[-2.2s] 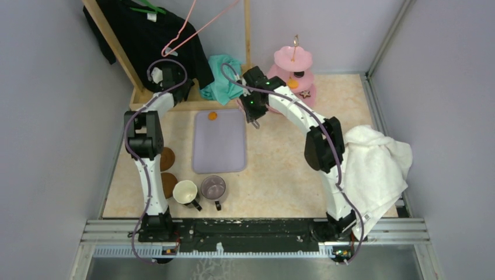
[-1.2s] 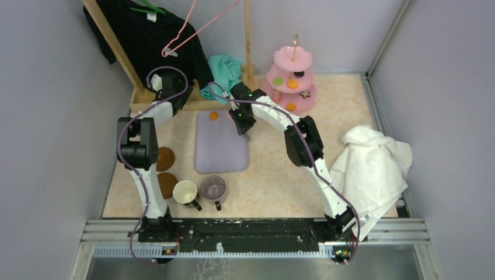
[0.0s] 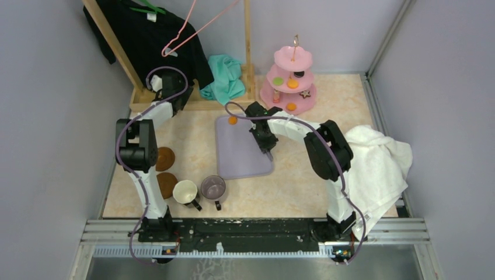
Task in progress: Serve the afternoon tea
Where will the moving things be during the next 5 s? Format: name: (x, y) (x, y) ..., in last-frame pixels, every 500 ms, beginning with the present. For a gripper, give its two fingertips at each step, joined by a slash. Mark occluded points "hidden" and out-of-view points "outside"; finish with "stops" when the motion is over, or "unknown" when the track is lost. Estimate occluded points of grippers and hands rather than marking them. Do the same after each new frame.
round orange biscuit: (232, 120) (233, 120) (233, 120) (233, 120) (233, 120) (233, 120) (233, 120) (233, 120) (233, 119) (232, 116) (231, 106)
pink-tipped tongs: (263, 145) (259, 133) (251, 126) (247, 127) (245, 130) (244, 131) (243, 129) (243, 131) (243, 130) (242, 127) (242, 120)
robot's left gripper: (185, 100)/(191, 88) (186, 93)/(191, 81) (185, 92)/(190, 80) stops
robot's right gripper: (265, 151)/(267, 150) (258, 132)/(260, 131) (252, 133)/(254, 132) (247, 136)/(250, 135) (245, 137)/(249, 135) (244, 140)/(250, 138) (243, 138)/(248, 136) (243, 140)/(248, 138) (245, 139)/(249, 137) (244, 135)/(248, 133) (243, 127)/(247, 125)

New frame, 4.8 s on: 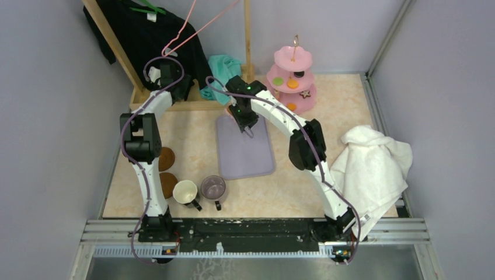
round orange biscuit: (230, 111) (231, 96) (244, 75) (271, 62) (285, 57) (290, 58) (292, 59) (292, 58) (293, 59) stops
pink-tipped tongs: (241, 124) (244, 111) (254, 95) (278, 83) (290, 78) (293, 78) stops
robot's right gripper: (243, 131)/(247, 129) (244, 120)/(249, 118) (256, 101)/(261, 99) (279, 88)/(285, 87) (294, 87)/(300, 87) stops

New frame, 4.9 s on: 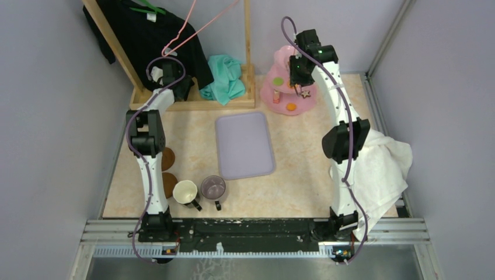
pink-tipped tongs: (295, 77) (295, 77) (297, 75) (299, 70) (299, 66) (301, 86) (303, 106) (299, 113) (296, 114) (296, 109) (295, 109)
robot's right gripper: (292, 86)/(299, 86) (293, 85)/(299, 85) (296, 81)/(301, 81) (296, 79)/(301, 79) (295, 73)/(300, 73) (298, 82)/(304, 81) (302, 113)/(307, 113) (299, 122)/(305, 122) (296, 121)/(301, 121) (294, 115)/(300, 115) (294, 115)/(300, 115)

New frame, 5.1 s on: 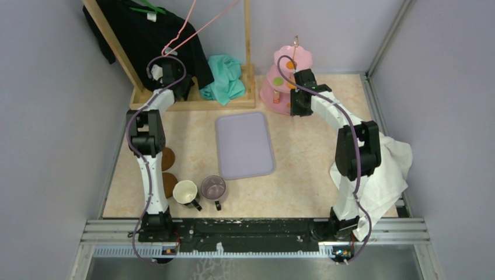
round orange biscuit: (291, 107) (291, 107) (292, 106) (292, 101) (294, 91) (297, 81) (303, 69) (307, 57) (303, 52) stops
pink-tipped tongs: (295, 109) (295, 111) (295, 113) (296, 108) (300, 99) (304, 89) (309, 77) (312, 66) (309, 61) stops
robot's right gripper: (294, 115)/(300, 115) (294, 116)/(300, 116) (294, 118)/(299, 118) (295, 114)/(300, 114) (297, 105)/(302, 105) (303, 95)/(308, 95) (309, 77)/(315, 77) (310, 69)/(316, 69) (305, 66)/(310, 66) stops

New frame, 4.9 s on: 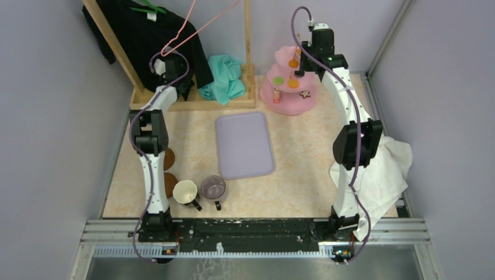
pink-tipped tongs: (306, 60) (307, 60) (308, 59) (310, 60) (315, 59) (321, 76) (317, 96) (311, 105) (305, 113) (305, 111) (307, 106)
robot's right gripper: (302, 65)/(309, 65) (303, 63)/(310, 63) (306, 61)/(313, 61) (308, 62)/(315, 62) (311, 60)/(317, 60) (319, 67)/(325, 66) (300, 123)/(305, 122) (283, 122)/(288, 121) (295, 121)/(300, 120) (308, 104)/(313, 104) (309, 102)/(314, 102)

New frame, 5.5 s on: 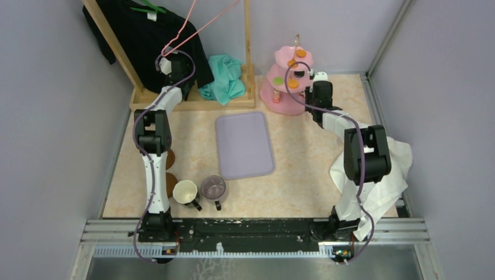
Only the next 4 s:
pink-tipped tongs: (309, 101) (308, 99) (307, 97) (304, 100) (302, 103) (300, 104) (300, 106) (297, 106) (292, 106)
robot's right gripper: (309, 103)/(313, 102) (309, 102)/(314, 102) (308, 101)/(313, 101) (306, 103)/(311, 102) (300, 107)/(305, 106) (299, 108)/(304, 107) (299, 110)/(304, 110) (299, 108)/(305, 108) (292, 107)/(296, 106)

